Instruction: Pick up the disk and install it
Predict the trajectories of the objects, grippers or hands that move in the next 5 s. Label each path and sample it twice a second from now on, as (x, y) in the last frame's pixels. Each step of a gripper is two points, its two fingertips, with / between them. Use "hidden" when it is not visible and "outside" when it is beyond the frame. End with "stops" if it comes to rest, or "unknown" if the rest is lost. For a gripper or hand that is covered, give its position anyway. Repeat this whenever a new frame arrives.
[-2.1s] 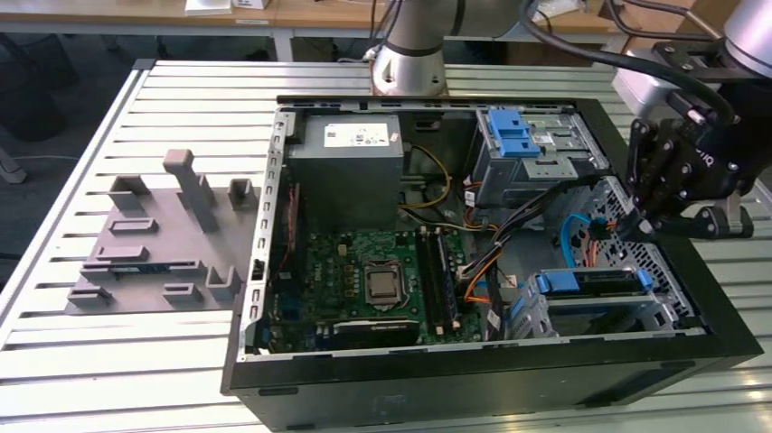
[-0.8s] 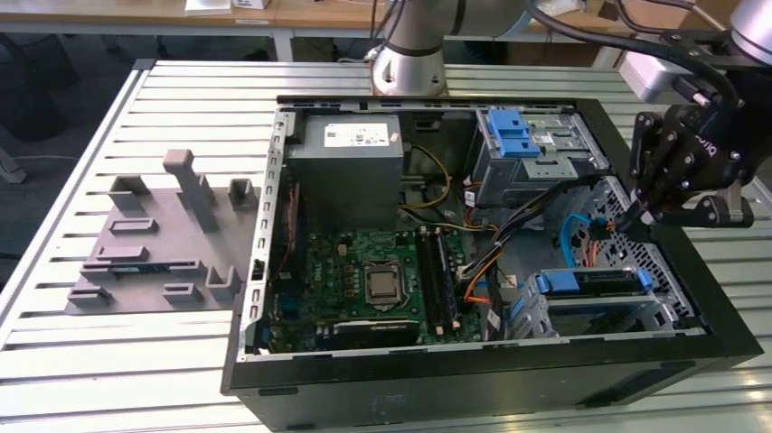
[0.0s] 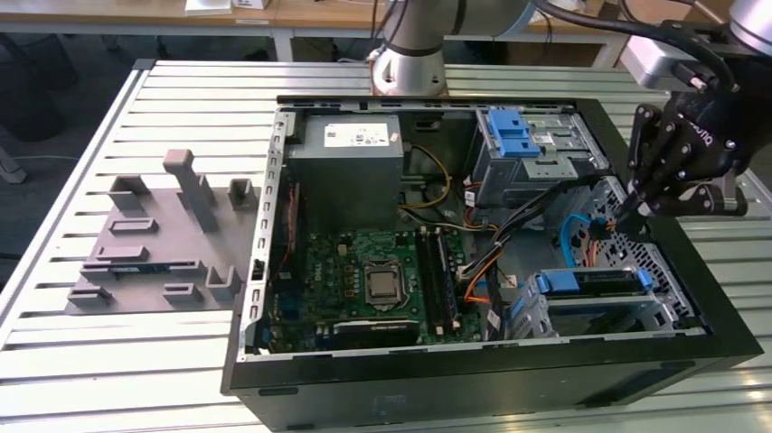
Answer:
gripper: (628, 219)/(629, 220) (628, 214)/(631, 221) (627, 213)/(632, 225) (624, 214)/(629, 226) (623, 214)/(627, 225) (623, 215)/(627, 226) (629, 226)/(632, 231) stops

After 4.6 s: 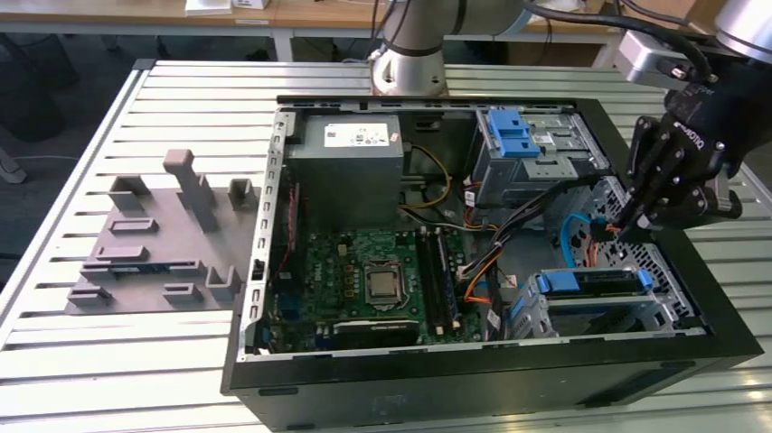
gripper: (626, 228)/(631, 238) (627, 231)/(629, 235) (624, 232)/(627, 237) (624, 236)/(626, 241) (625, 239)/(628, 244) (620, 240)/(623, 245) (620, 242)/(622, 247) (623, 248)/(625, 253) (622, 252)/(625, 257) (620, 254)/(624, 259) (617, 259)/(620, 264)

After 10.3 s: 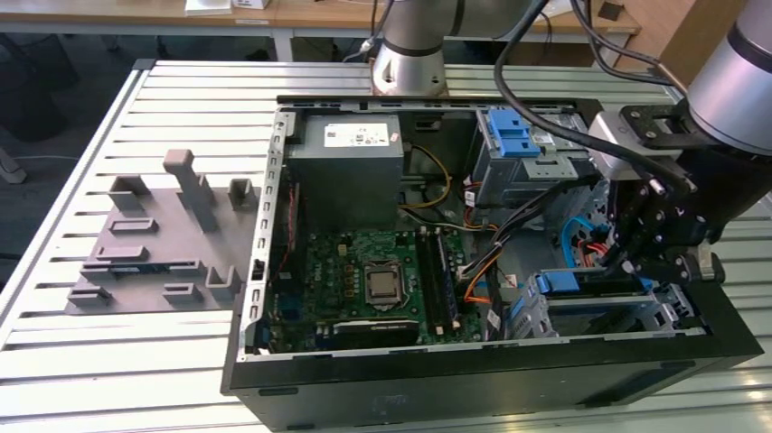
gripper: (614, 267)/(617, 273) (613, 268)/(616, 274) (612, 269)/(615, 275) (612, 269)/(615, 275) (611, 266)/(617, 278) (615, 261)/(621, 273) (620, 262)/(622, 266) (622, 263)/(622, 263) (626, 259)/(626, 259) (628, 256)/(629, 256) (633, 251)/(633, 252)

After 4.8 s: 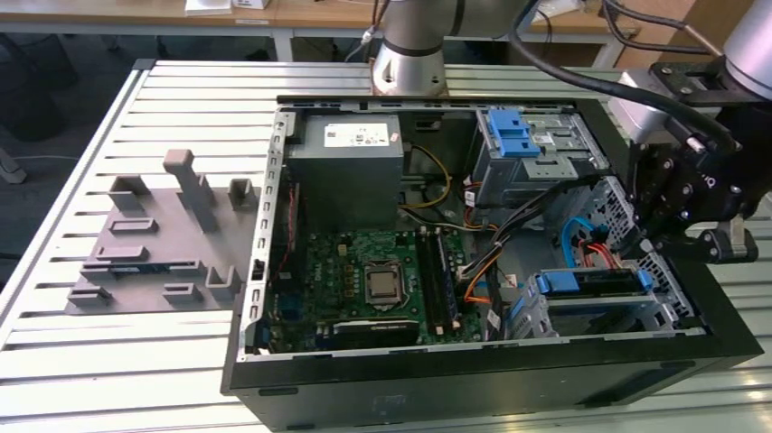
gripper: (631, 253)/(631, 254) (634, 250)/(634, 250) (628, 250)/(628, 250) (617, 249)/(617, 250) (614, 244)/(614, 245) (605, 239)/(605, 240) (599, 232)/(602, 238) (599, 228)/(602, 235) (594, 224)/(601, 236) stops

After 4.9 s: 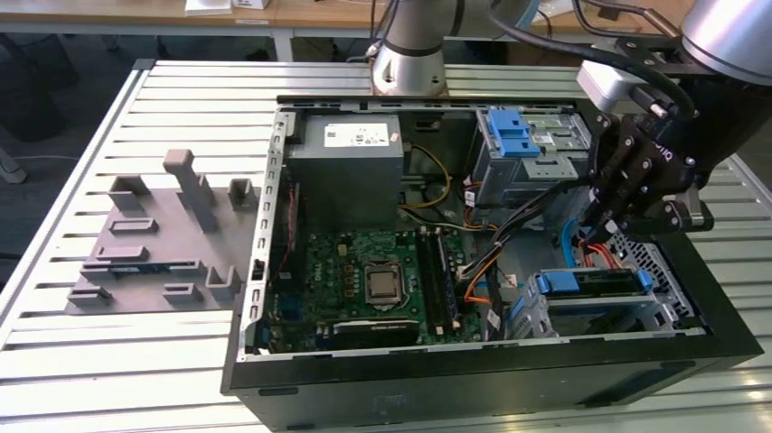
gripper: (590, 225)/(597, 238) (591, 224)/(598, 237) (592, 229)/(596, 235) (593, 231)/(596, 236) (592, 232)/(595, 237) (590, 234)/(593, 239) (590, 240)/(592, 245) (593, 252)/(596, 257) (593, 256)/(595, 262) (594, 261)/(596, 267) (594, 264)/(597, 269)

